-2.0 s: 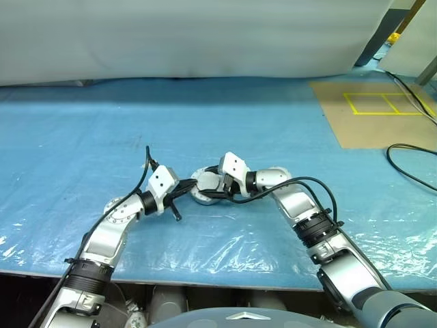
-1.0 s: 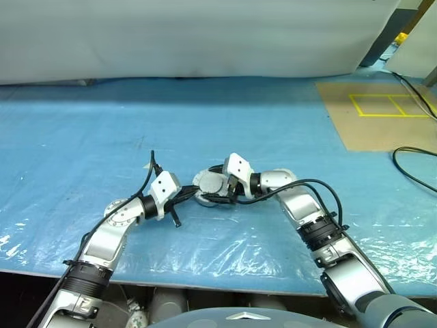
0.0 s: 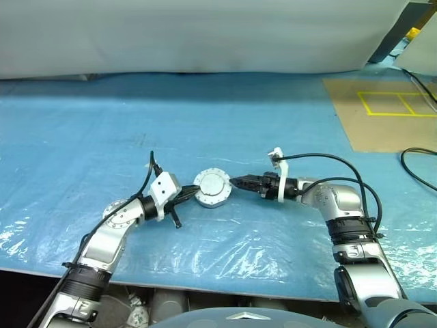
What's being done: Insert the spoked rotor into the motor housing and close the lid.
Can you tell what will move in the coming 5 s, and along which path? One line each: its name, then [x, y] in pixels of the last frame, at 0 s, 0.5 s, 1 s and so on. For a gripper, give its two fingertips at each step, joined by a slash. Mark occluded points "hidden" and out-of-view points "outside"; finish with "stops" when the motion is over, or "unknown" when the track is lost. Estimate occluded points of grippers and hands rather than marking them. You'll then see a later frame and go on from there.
round silver lid: [212, 184] [212, 184] [211, 185] [209, 185] [204, 184] [203, 181] [206, 180] [203, 180] [203, 180] [201, 181] [199, 181]
round silver motor housing: [212, 189] [212, 189] [211, 189] [209, 189] [204, 188] [203, 186] [206, 184] [203, 184] [203, 184] [201, 184] [199, 184]
left gripper: [199, 186]/[200, 188] [199, 186]/[200, 188] [197, 187]/[199, 189] [193, 186]/[195, 188] [178, 177]/[179, 180] [170, 171]/[169, 176] [195, 166]/[199, 172] [174, 167]/[179, 173] [172, 175]/[178, 180] [168, 182]/[173, 188] [166, 183]/[172, 188]
right gripper: [229, 180]/[232, 180] [212, 181]/[218, 187] [218, 181]/[223, 187] [216, 181]/[221, 187] [212, 174]/[216, 181] [208, 152]/[209, 159] [214, 163]/[218, 169] [201, 178]/[212, 159] [193, 189]/[203, 164] [194, 191]/[201, 167] [193, 191]/[199, 168]

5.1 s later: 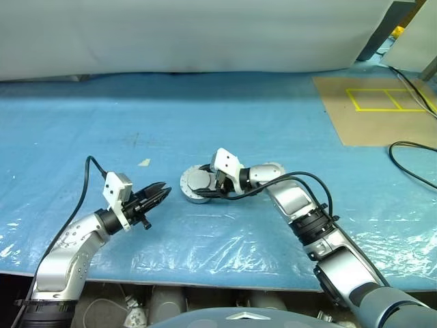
left gripper: [166, 182]/[171, 188] [169, 184]/[175, 189] [188, 178]/[193, 183] [190, 182]/[192, 184] [186, 180]/[188, 182] [188, 181]/[190, 183] [191, 183]/[193, 185] [192, 183]/[194, 185] [192, 183]/[194, 185] [190, 182]/[192, 184] [185, 181]/[187, 183]
right gripper: [193, 191]/[199, 168] [193, 190]/[199, 167] [195, 192]/[201, 169] [195, 192]/[201, 170] [196, 193]/[201, 171] [200, 189]/[208, 167] [205, 183]/[215, 162] [214, 179]/[223, 170] [216, 184]/[221, 185] [210, 184]/[215, 189] [208, 183]/[213, 189]

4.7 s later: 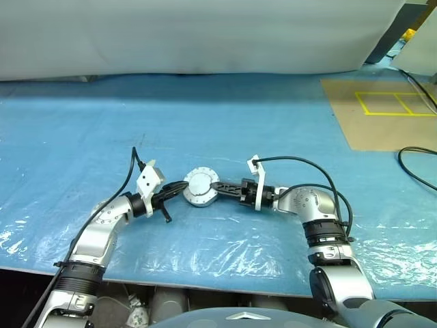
round silver lid: [201, 184] [198, 183] [194, 182] [190, 181] [190, 175] [189, 159] [188, 143] [186, 137] [185, 139] [185, 139] [179, 135]
round silver motor housing: [201, 188] [198, 186] [194, 185] [190, 185] [190, 179] [189, 163] [188, 147] [186, 141] [185, 142] [185, 142] [179, 137]
left gripper: [187, 181]/[189, 183] [184, 181]/[186, 183] [184, 180]/[186, 182] [181, 173]/[183, 175] [170, 159]/[171, 162] [169, 150]/[171, 157] [169, 142]/[171, 152] [183, 136]/[181, 148] [191, 133]/[188, 145] [192, 131]/[188, 143] [186, 128]/[182, 138]
right gripper: [210, 184]/[214, 190] [207, 182]/[212, 188] [204, 181]/[208, 187] [200, 180]/[205, 187] [201, 174]/[205, 181] [201, 159]/[205, 167] [201, 143]/[205, 154] [201, 138]/[204, 149] stops

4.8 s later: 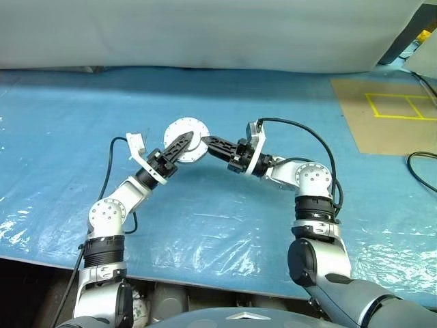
round silver lid: [186, 139] [168, 129] [150, 120] [122, 147] [89, 154] [75, 158] [72, 159] [68, 160] [79, 157] [86, 156] [85, 157]
round silver motor housing: [186, 141] [168, 132] [150, 122] [123, 150] [91, 158] [76, 162] [73, 162] [70, 164] [81, 162] [88, 160] [87, 161]
left gripper: [193, 132]/[189, 142] [174, 122]/[171, 132] [156, 111]/[154, 122] [128, 139]/[127, 150] [102, 146]/[101, 156] [88, 150]/[87, 160] [82, 150]/[82, 163] [56, 159]/[58, 173] [91, 145]/[83, 153] [145, 138]/[139, 147] [180, 150]/[190, 166]
right gripper: [201, 138]/[205, 148] [204, 139]/[207, 149] [206, 139]/[209, 150] [218, 147]/[221, 156] [212, 154]/[217, 161] [210, 162]/[215, 168] [208, 173]/[213, 179] [205, 178]/[211, 184] [218, 166]/[223, 170] [228, 161]/[235, 160] [233, 167]/[243, 158]

